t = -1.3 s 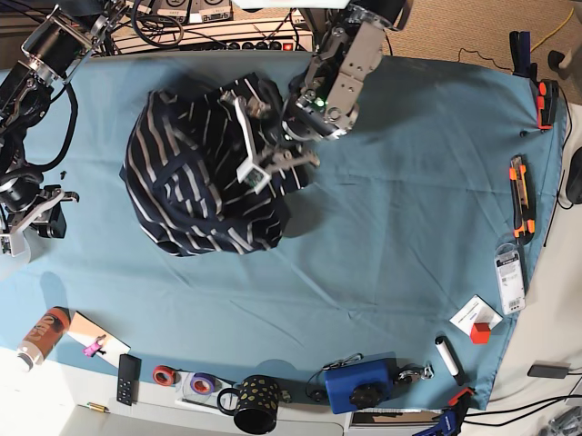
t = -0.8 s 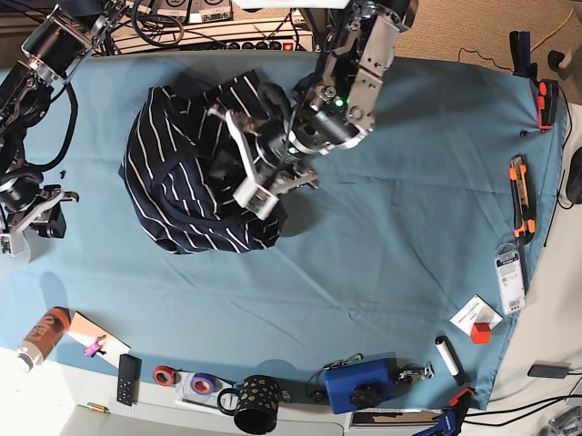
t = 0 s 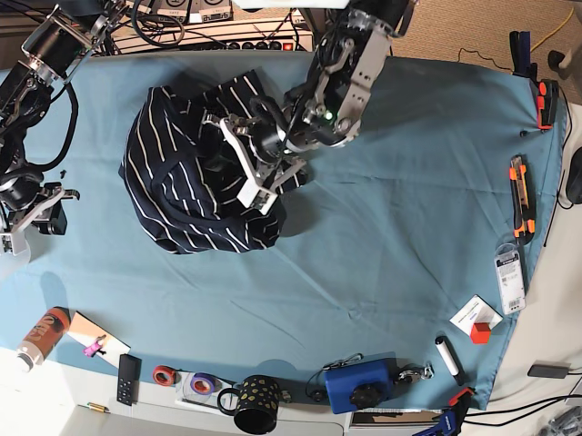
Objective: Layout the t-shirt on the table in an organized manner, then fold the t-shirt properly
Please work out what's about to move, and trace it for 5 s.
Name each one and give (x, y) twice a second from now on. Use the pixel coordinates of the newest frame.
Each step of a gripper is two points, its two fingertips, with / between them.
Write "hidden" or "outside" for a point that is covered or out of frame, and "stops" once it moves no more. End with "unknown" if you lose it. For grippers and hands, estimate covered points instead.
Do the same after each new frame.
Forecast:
robot's left gripper: (228, 179)/(210, 171) (223, 188)/(206, 181) (214, 200)/(192, 184) (220, 197)/(189, 183) (202, 187)/(201, 186) (201, 179)/(200, 178) (234, 162)/(234, 161) (246, 167)/(224, 152) (233, 224)/(211, 207) (260, 226)/(240, 212) (269, 245)/(244, 231)
robot's right gripper: (68, 222)/(59, 222) (68, 220)/(59, 220) (69, 219)/(60, 220) (69, 220)/(60, 220) (69, 220)/(60, 220) (68, 222)/(59, 223) (68, 222)/(59, 223) (107, 239)/(100, 242) (174, 200)/(167, 205) (192, 165)/(187, 167) (195, 181)/(191, 185)

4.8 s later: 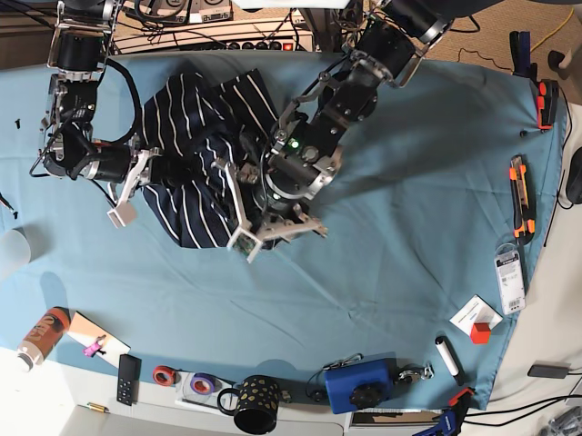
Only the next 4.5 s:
robot's left gripper: (261, 240)/(239, 227) (298, 212)/(271, 198) (327, 176)/(302, 163) (407, 172)/(406, 171) (462, 118)/(461, 118) (478, 55)/(477, 55) outside outside outside outside
robot's right gripper: (191, 166)/(186, 168) (215, 181)/(211, 185) (242, 144)/(236, 149) (153, 222)/(151, 223) (96, 174)/(96, 174) (125, 83)/(124, 83) outside outside outside (176, 24)/(176, 24)

